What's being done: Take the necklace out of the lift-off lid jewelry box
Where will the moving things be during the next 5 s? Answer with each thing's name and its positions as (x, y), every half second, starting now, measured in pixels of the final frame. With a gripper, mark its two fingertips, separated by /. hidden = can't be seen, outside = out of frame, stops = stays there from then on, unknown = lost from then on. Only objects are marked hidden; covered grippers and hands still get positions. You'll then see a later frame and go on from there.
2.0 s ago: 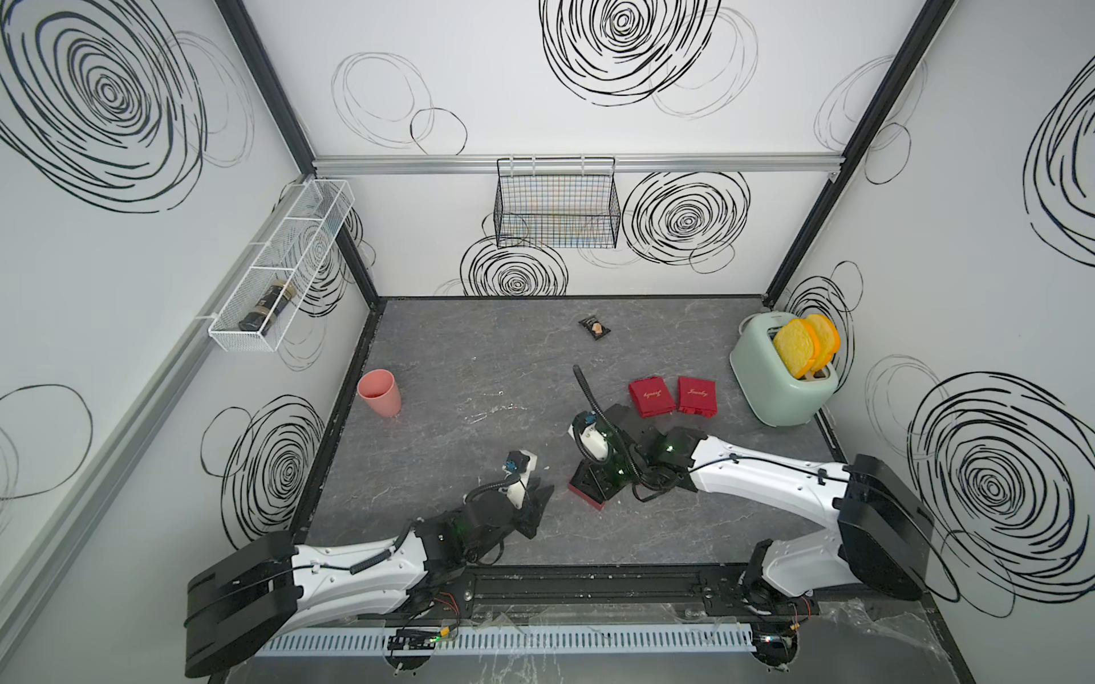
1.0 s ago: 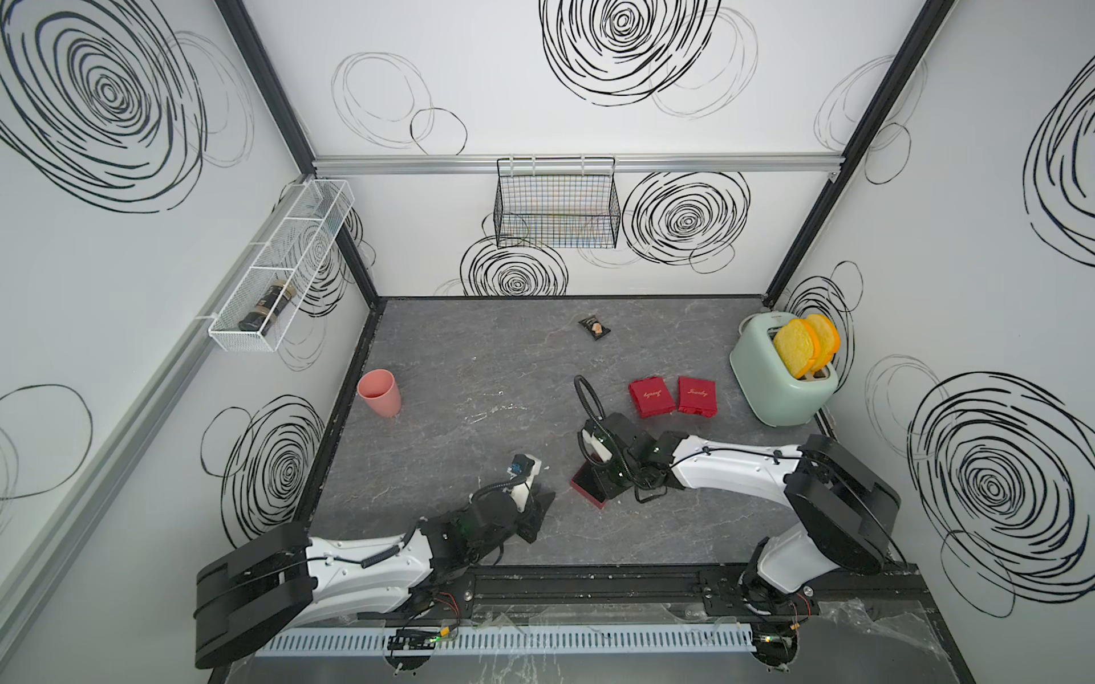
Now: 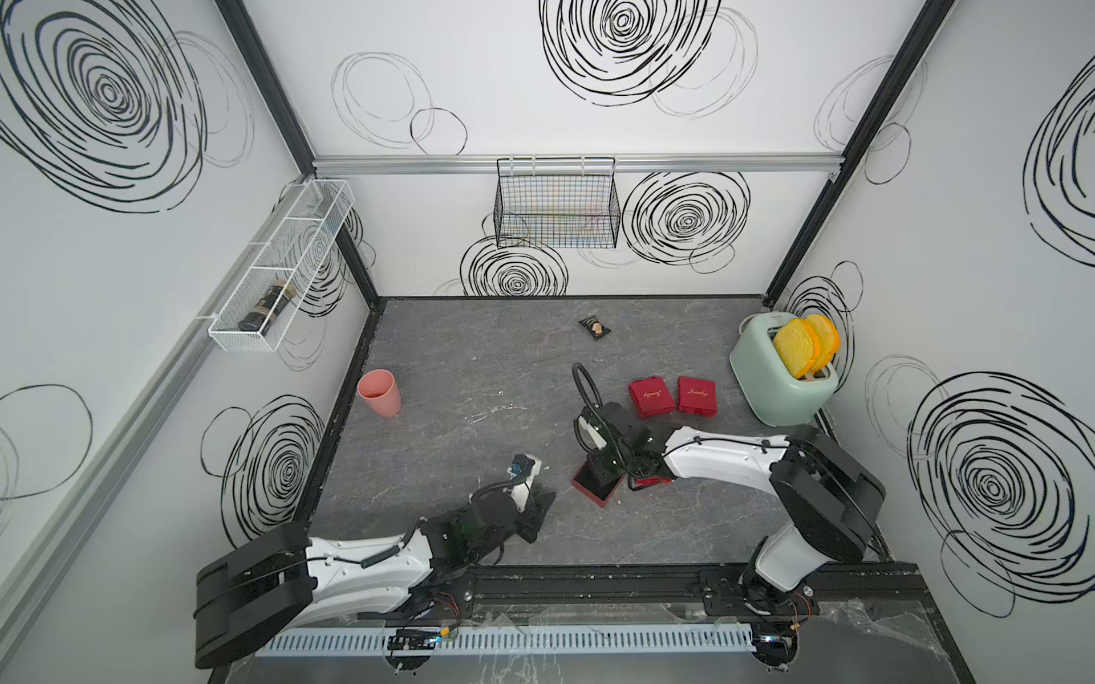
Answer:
red lift-off lid: (652, 467) (652, 467) (652, 467) (652, 467) (652, 465) (650, 459) (626, 458) (613, 463) stops
left gripper: (542, 486)/(554, 492) (542, 486)/(556, 494) (544, 491)/(562, 498) (548, 496)/(566, 501) (549, 496)/(568, 501) (551, 496)/(569, 501) (561, 492)/(575, 497) (577, 479)/(589, 492) (573, 470)/(583, 482) (566, 472)/(578, 482) (578, 469)/(589, 487)
right gripper: (592, 462)/(606, 477) (591, 454)/(607, 473) (626, 438)/(633, 464) (630, 448)/(637, 475) (628, 449)/(637, 477) (626, 445)/(637, 471) (614, 453)/(625, 476) (602, 460)/(616, 481) stops

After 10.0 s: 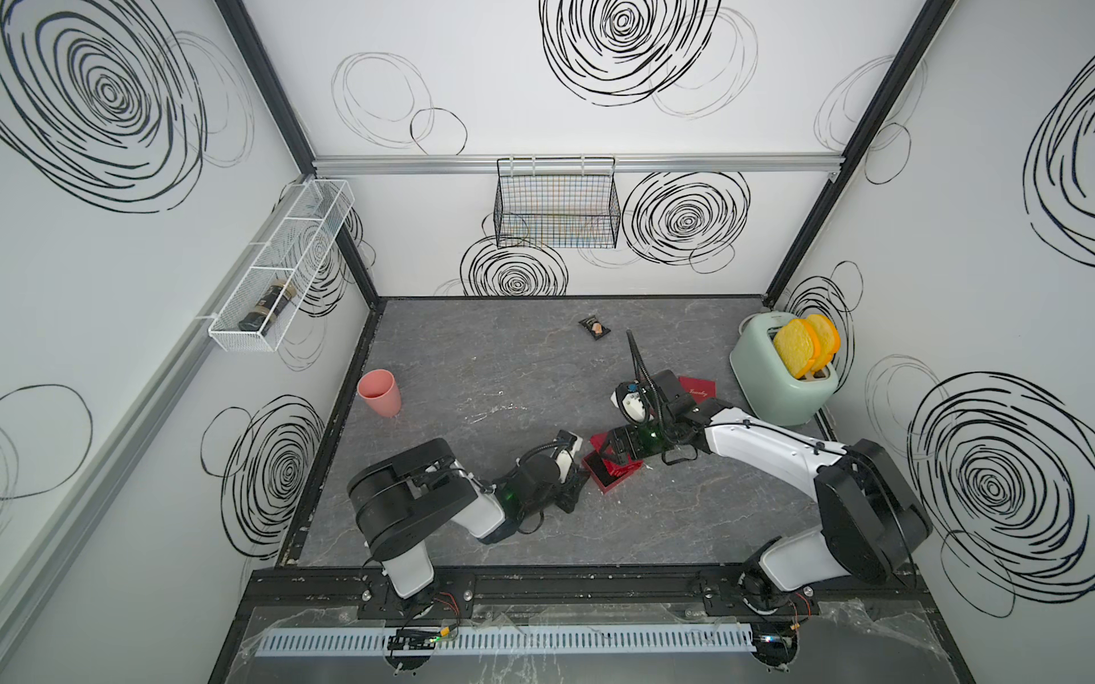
red jewelry box base with black insert: (607, 467) (607, 467) (607, 467) (606, 467) (602, 468) (600, 467) (601, 450) (603, 425) stops
red lift-off lid: (616, 455) (614, 457) (610, 460) (606, 464) (602, 467) (600, 465) (601, 449) (603, 424) stops
left gripper: (577, 457)/(589, 477) (577, 457)/(589, 477) (577, 456)/(589, 476) (575, 456)/(587, 476) (572, 460)/(584, 477) (560, 454)/(573, 465) (536, 447)/(556, 455) (508, 436)/(534, 440) (472, 420)/(497, 415) (435, 412)/(459, 403) (439, 398)/(464, 390)
right gripper: (604, 443)/(618, 465) (602, 445)/(616, 467) (598, 448)/(613, 468) (597, 449)/(612, 470) (602, 448)/(614, 469) (601, 447)/(613, 468) (602, 434)/(614, 452) (607, 405)/(617, 422) (636, 393)/(642, 412) (698, 402)/(694, 421) (711, 398)/(705, 417)

